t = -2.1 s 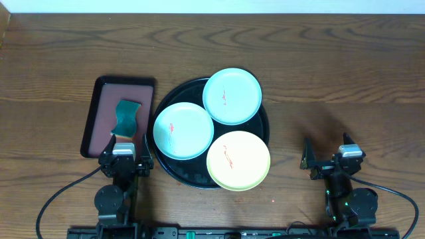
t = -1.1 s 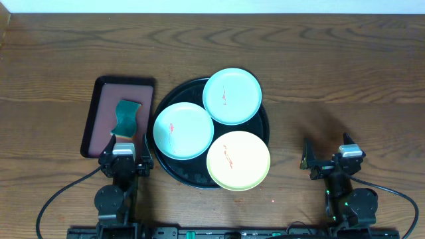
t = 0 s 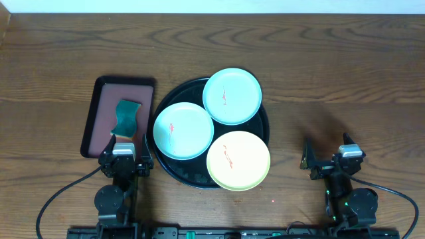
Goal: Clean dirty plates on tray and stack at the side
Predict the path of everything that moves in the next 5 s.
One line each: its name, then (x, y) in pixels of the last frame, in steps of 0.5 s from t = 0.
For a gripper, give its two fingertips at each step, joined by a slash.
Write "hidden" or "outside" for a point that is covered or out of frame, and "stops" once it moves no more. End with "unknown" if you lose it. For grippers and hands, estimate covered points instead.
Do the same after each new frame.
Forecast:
robot's left gripper: (117, 136)/(144, 136) (116, 136)/(144, 136) (116, 127)/(144, 128) (116, 115)/(143, 116) (131, 115)/(156, 115) (129, 110)/(160, 111) (118, 108)/(151, 107) (107, 111)/(141, 105) (110, 115)/(141, 110) (102, 117)/(131, 110) (118, 122)/(137, 120)
robot's right gripper: (306, 138)/(342, 134) (307, 136)/(342, 133) (305, 135)/(342, 128) (297, 111)/(331, 104) (283, 93)/(313, 92) (245, 97)/(269, 96) (215, 109)/(229, 109) (208, 125)/(216, 125) (211, 127)/(211, 127) stops

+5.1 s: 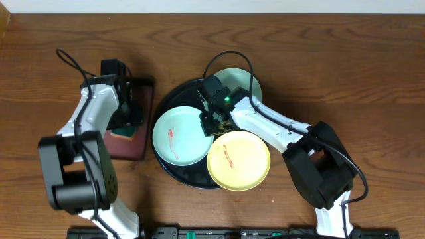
green and orange sponge: (126, 119) (125, 119) (126, 119) (126, 119) (126, 119) (126, 119) (126, 119) (125, 119) (122, 110) (119, 104) (141, 111)
robot's left gripper: (119, 124)/(137, 122) (122, 126)/(129, 125) (118, 123)/(141, 120) (118, 122)/(137, 119) (115, 120)/(135, 116) (118, 118)/(133, 115) (120, 118)/(133, 116) (121, 119)/(133, 117) (124, 118)/(125, 118) (117, 101)/(119, 101) (135, 103)/(137, 102)

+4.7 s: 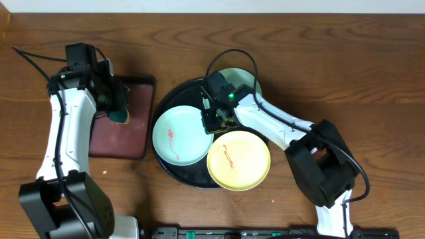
green and orange sponge: (119, 104) (155, 115) (169, 128) (184, 136) (168, 131) (183, 140) (184, 126) (171, 141) (187, 130) (170, 139) (188, 135)
light blue plate: (232, 96) (232, 96) (231, 96) (231, 95) (233, 98) (229, 96) (229, 96) (224, 94) (225, 94) (223, 93) (222, 92)
yellow plate: (238, 161) (238, 161) (239, 160) (240, 159) (236, 163) (240, 159) (240, 159) (242, 155) (243, 154) (244, 153) (246, 151)
robot's left gripper: (118, 101)/(119, 101) (157, 110)/(158, 109) (169, 133)/(170, 132) (194, 137)/(196, 137) (162, 131)/(164, 131) (186, 140)/(188, 140) (179, 123)/(180, 123) (171, 141)/(173, 141) (190, 128)/(191, 128) (166, 139)/(168, 139) (193, 135)/(194, 135)

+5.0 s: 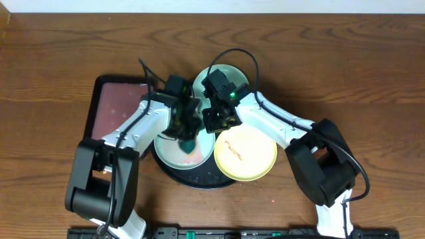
green and orange sponge: (188, 135) (170, 120) (138, 104) (124, 105) stops
light blue plate: (185, 140) (181, 137) (181, 137) (181, 137) (185, 126) (190, 109) (189, 101) (198, 100) (207, 100) (246, 91) (294, 85)
robot's left gripper: (193, 135)/(194, 135) (168, 117)/(170, 117) (132, 98)/(134, 98) (119, 101)/(121, 100) (119, 102)/(121, 102) stops
robot's right gripper: (211, 126)/(211, 126) (210, 127)/(210, 127) (210, 131)/(211, 130) (209, 131)/(209, 131) (213, 110)/(213, 110) (216, 98)/(216, 98) (214, 100)/(214, 100) (214, 100)/(214, 100) (222, 96)/(222, 96) (282, 78)/(282, 78) (329, 91)/(329, 91)

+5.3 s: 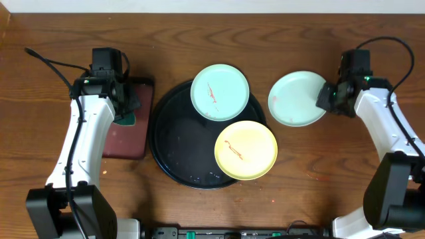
green and orange sponge: (126, 108) (126, 107) (126, 106) (126, 106) (127, 106) (129, 106) (138, 111) (149, 117) (174, 137) (178, 141) (181, 144)
yellow plate: (246, 150) (246, 150) (246, 150) (246, 150) (229, 152) (212, 154) (203, 151) (198, 147) stops
robot's left gripper: (121, 105)/(122, 104) (121, 104)/(122, 103) (121, 103)/(122, 103) (121, 103)/(122, 102) (121, 103)/(122, 102) (125, 103)/(126, 102) (126, 103)/(128, 102) (148, 113)/(150, 112) (178, 138)/(179, 138) (194, 145)/(196, 144) (190, 136)/(192, 136)
robot's right gripper: (328, 105)/(328, 105) (319, 106)/(334, 112) (288, 110)/(302, 113) (265, 141)/(276, 141) (269, 145)/(269, 145) (238, 144)/(238, 144) (229, 137)/(229, 137) (225, 138)/(225, 138) stops

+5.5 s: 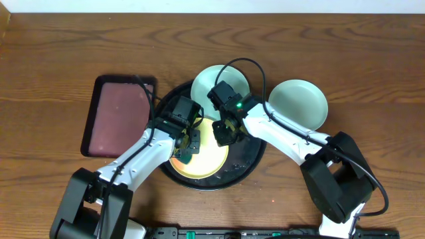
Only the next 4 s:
green and orange sponge: (185, 147) (191, 140) (186, 147) (189, 149) (195, 150) (200, 151) (200, 144) (184, 144) (181, 146)
light blue plate: (220, 93) (218, 92) (216, 91) (214, 91) (212, 90) (210, 90) (212, 90) (221, 91) (223, 92)
yellow plate: (198, 148) (199, 148) (198, 151) (198, 152) (199, 152) (200, 153) (198, 150) (188, 143) (185, 141)
robot's left gripper: (189, 144)/(190, 144) (197, 132)/(199, 132) (182, 144)/(184, 145) (206, 139)/(207, 139) (188, 143)/(189, 142) (203, 150)/(204, 150) (204, 144)/(206, 144) (176, 138)/(178, 138) (173, 145)/(175, 145)

